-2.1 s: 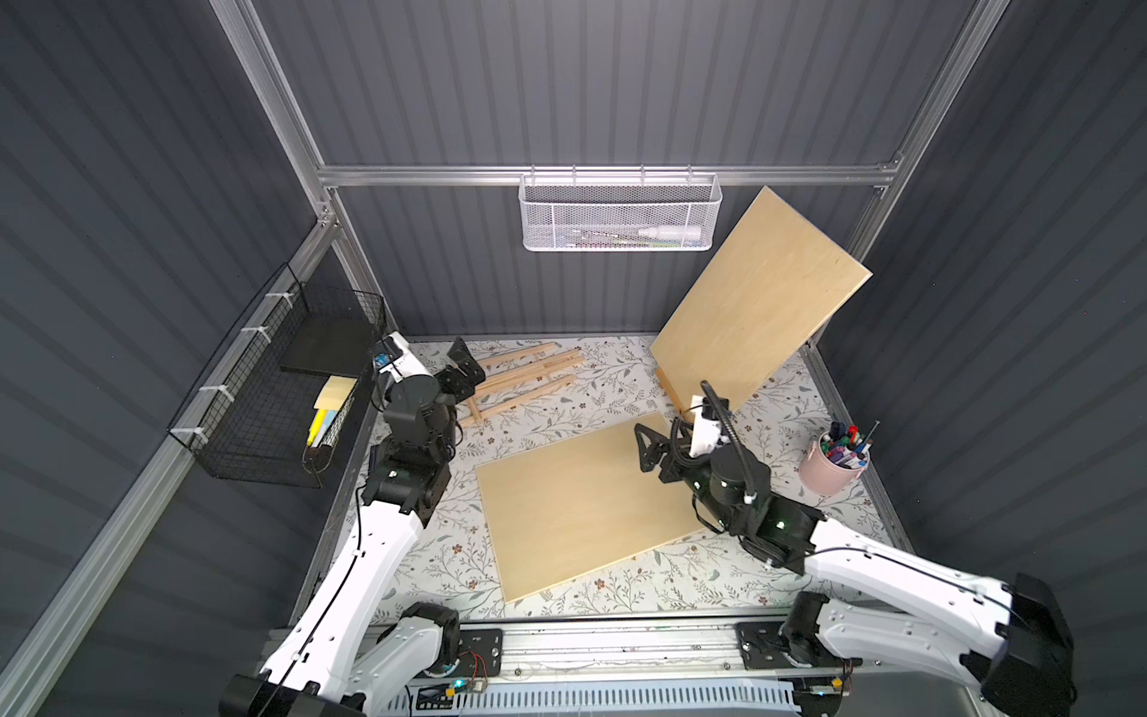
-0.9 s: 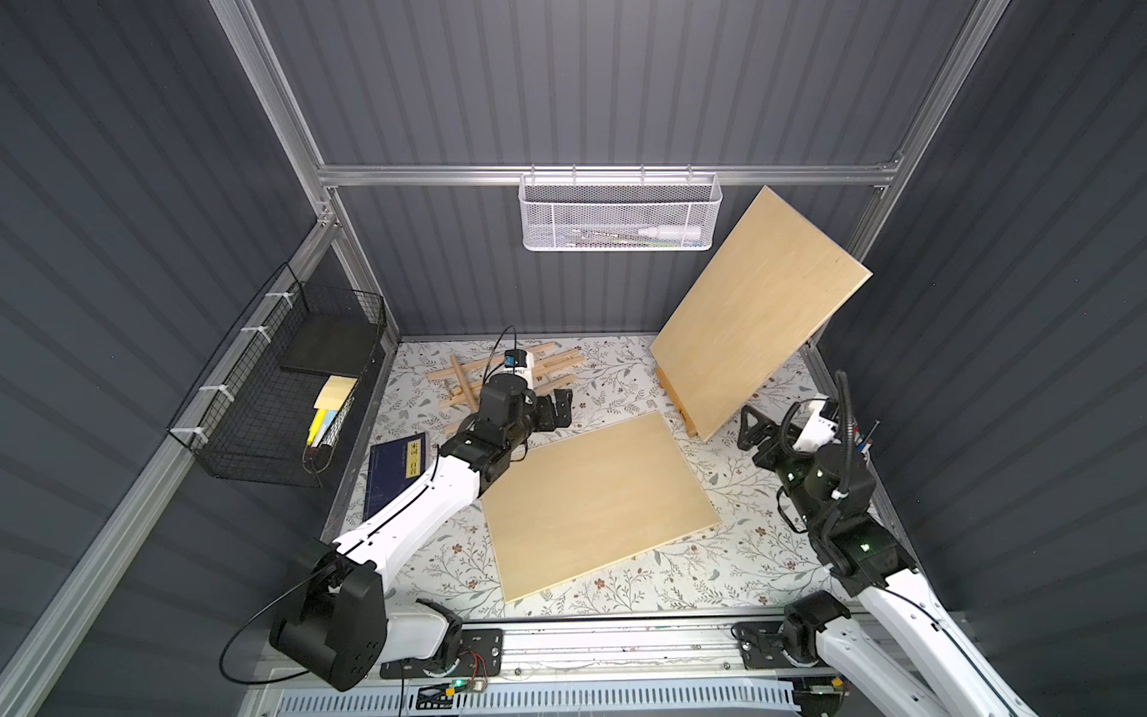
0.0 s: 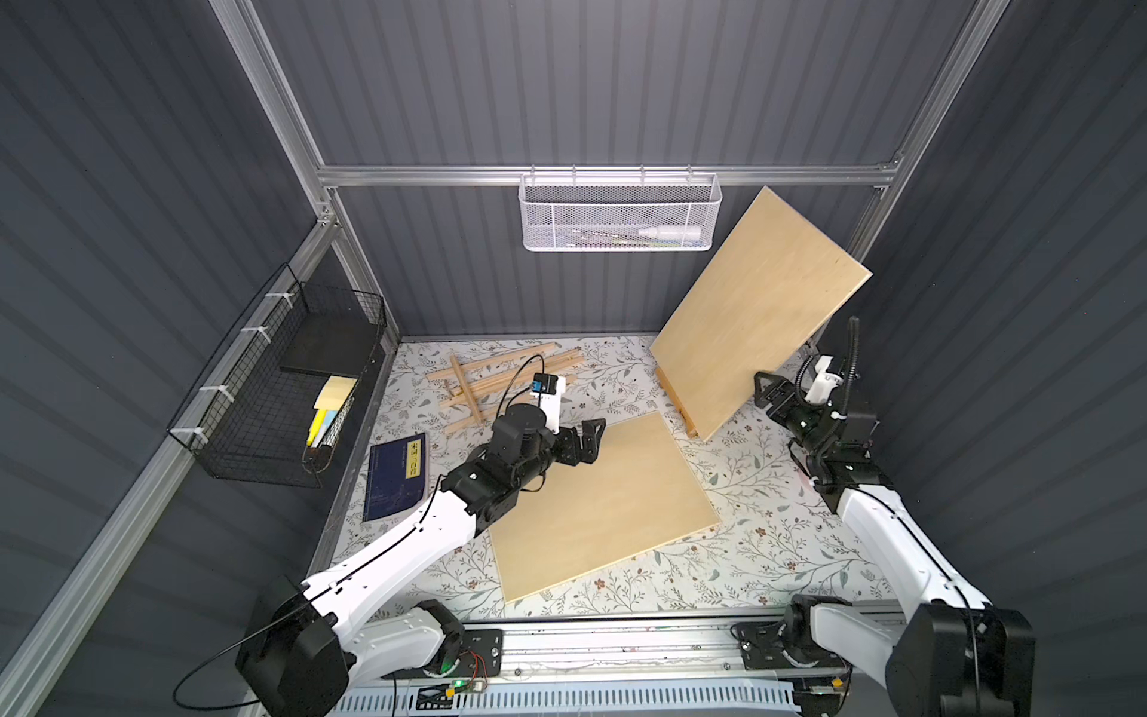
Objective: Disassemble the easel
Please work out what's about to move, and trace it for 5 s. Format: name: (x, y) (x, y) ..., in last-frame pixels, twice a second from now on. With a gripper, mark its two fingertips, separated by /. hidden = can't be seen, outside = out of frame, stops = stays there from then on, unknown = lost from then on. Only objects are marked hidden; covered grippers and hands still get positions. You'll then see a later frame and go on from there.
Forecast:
light plywood board: (753, 310) (753, 310) (753, 310) (753, 311) (755, 314) (765, 318) (777, 323) (786, 326) (792, 321) (824, 284) (849, 272)
orange-brown wooden easel: (711, 376) (711, 376) (711, 376) (712, 377) (714, 381) (723, 389) (730, 395) (736, 401) (741, 409) stops
robot's right gripper: (758, 375)/(785, 393) (753, 369)/(770, 378) (750, 357)/(760, 360) (758, 349)/(763, 350) (762, 350)/(765, 350) (779, 353)/(782, 354) (789, 358)/(793, 359) (804, 359)/(808, 361) (808, 349)/(811, 351) (835, 321)/(838, 322) (877, 316)/(878, 318)

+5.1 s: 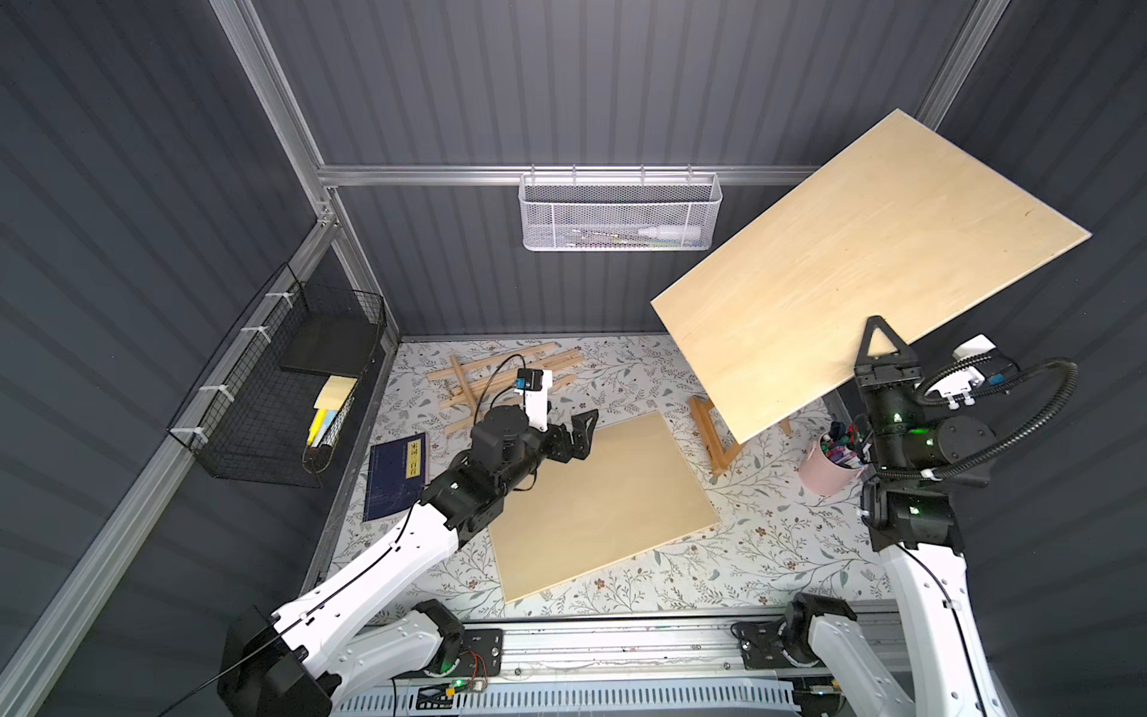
light plywood board: (853, 271) (726, 314) (731, 323) (722, 335) (723, 339) (724, 338) (723, 338) (721, 336) (717, 337) (715, 334) (729, 324)
robot's left gripper: (552, 405)/(597, 414) (553, 382)/(586, 397) (599, 417)/(602, 418) (628, 414)/(628, 406) (616, 402)/(615, 389) (617, 399)/(619, 384) (608, 407)/(612, 389) (628, 390)/(630, 383) (638, 389)/(639, 384) (632, 378)/(633, 373) (636, 356)/(637, 353)
robot's right gripper: (874, 317)/(874, 320) (775, 330)/(775, 333) (775, 340)/(775, 344) (768, 352)/(767, 355) stops

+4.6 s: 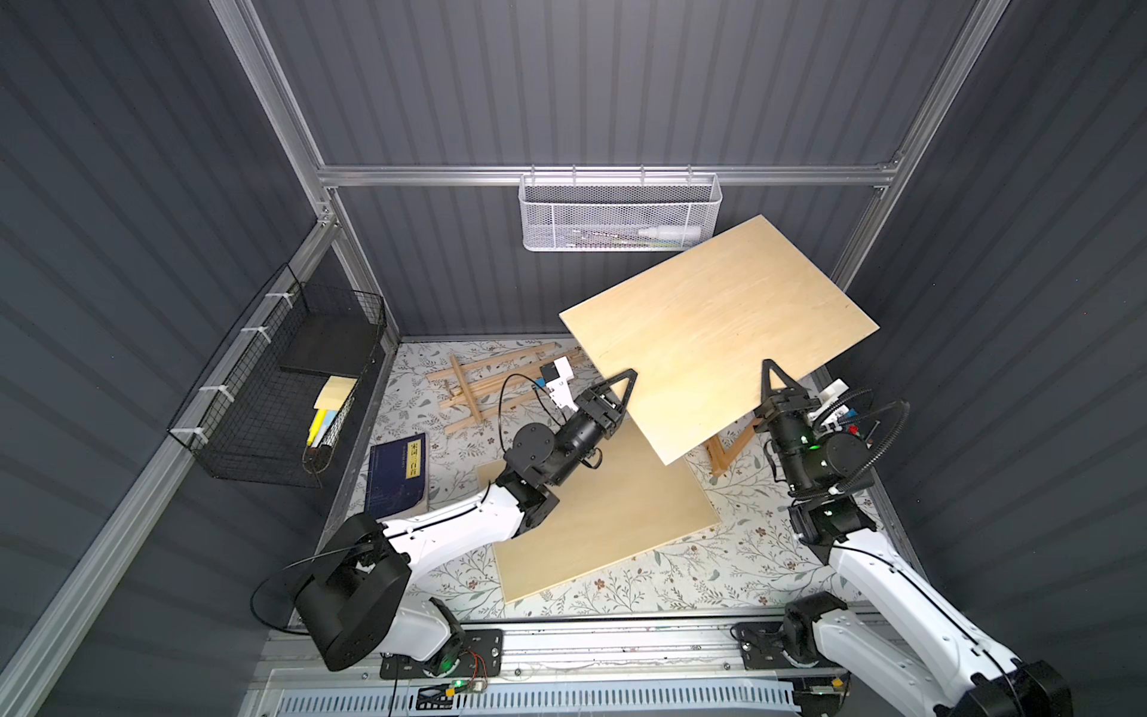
light plywood board: (715, 333) (731, 323) (711, 330) (643, 362) (577, 394) (586, 410) (597, 428) (598, 434) (596, 445) (596, 458) (598, 462)
robot's left gripper: (632, 374)/(632, 370) (637, 356)/(638, 354) (617, 360)/(618, 358) (530, 377)/(531, 375) (497, 415)/(500, 413) (534, 400)/(539, 398) (550, 414)/(554, 412) (541, 419)/(545, 416) (526, 431)/(533, 426) (491, 438)/(513, 429) (482, 437)/(522, 422)
robot's right gripper: (766, 361)/(764, 363) (774, 359)/(771, 361) (755, 365)/(753, 371) (713, 383)/(727, 397) (704, 421)/(734, 433) (700, 435)/(732, 446) (702, 437)/(735, 448) (698, 443)/(731, 454) stops

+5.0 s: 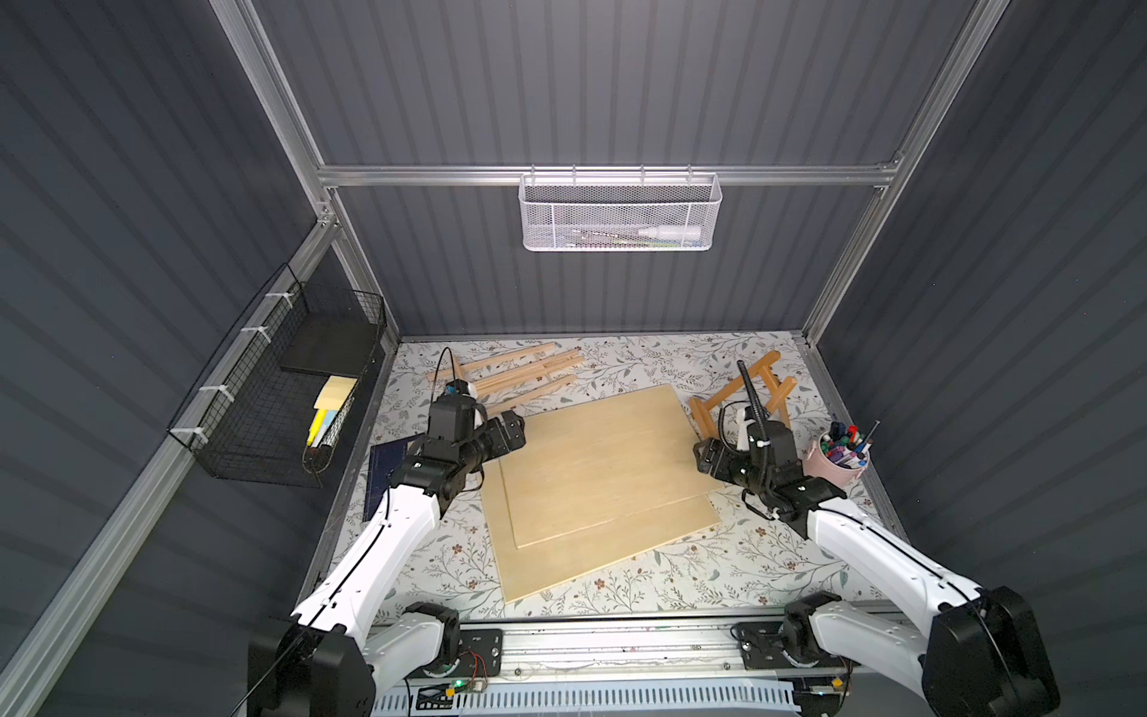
orange-brown wooden easel: (742, 410) (742, 410) (742, 410) (742, 410) (742, 410) (746, 406) (750, 393) (737, 372) (717, 342) (720, 358) (725, 360)
robot's left gripper: (482, 436)/(522, 421) (519, 395)/(564, 391) (552, 438)/(596, 442) (554, 429)/(598, 434) (555, 422)/(599, 427) (556, 422)/(600, 428) (556, 422)/(600, 428) (556, 422)/(600, 428) (555, 421)/(599, 427) (552, 417)/(596, 423) (547, 416)/(592, 420)
robot's right gripper: (695, 448)/(728, 458) (702, 441)/(735, 451) (750, 438)/(779, 448) (762, 436)/(784, 448) (748, 429)/(764, 439) (743, 418)/(751, 422) (747, 413)/(753, 416) (735, 364)/(738, 369) (719, 349)/(719, 354) (720, 366)/(721, 371) (728, 366)/(729, 371)

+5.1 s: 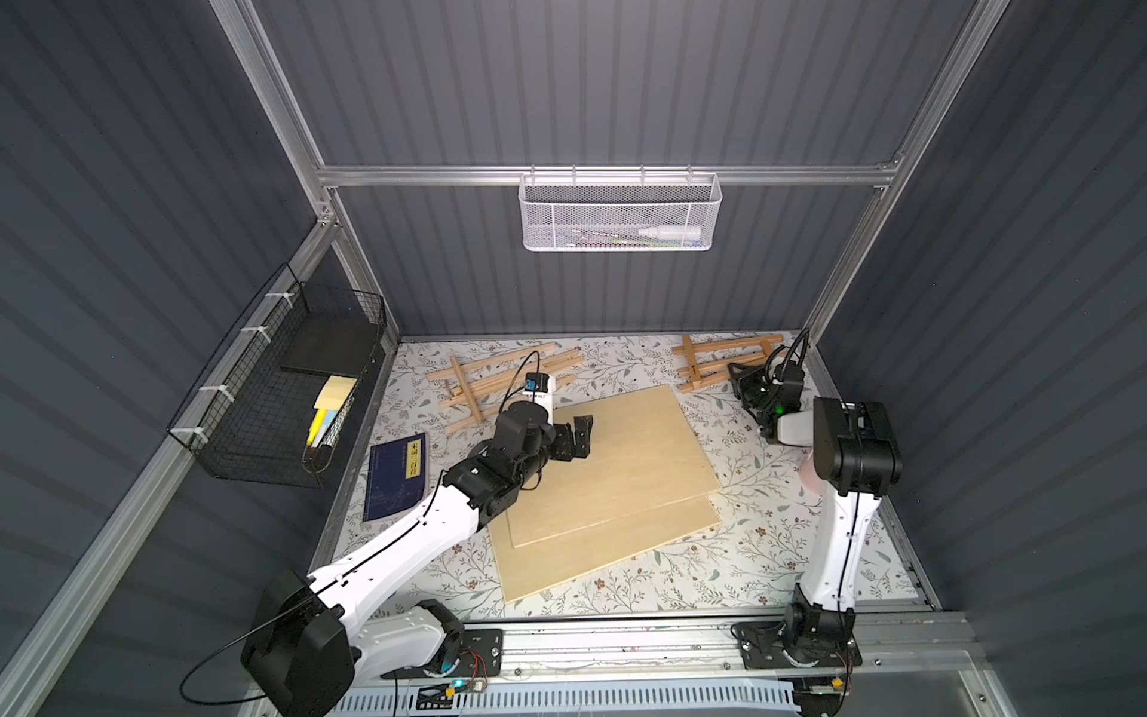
robot's left gripper: (546, 416)/(592, 420) (541, 414)/(588, 417) (536, 414)/(582, 415) (551, 426)/(601, 429) (531, 423)/(583, 420) (536, 347)/(594, 337) (447, 318)/(496, 295) (409, 392)/(451, 364) (417, 412)/(462, 391) (422, 415)/(470, 401) (437, 422)/(484, 415)
robot's right gripper: (729, 366)/(729, 371) (732, 378)/(735, 393) (739, 381)/(743, 400) (731, 358)/(745, 380) (705, 350)/(750, 359) (728, 402)/(779, 407) (755, 414)/(803, 426) (749, 429)/(796, 437) stops

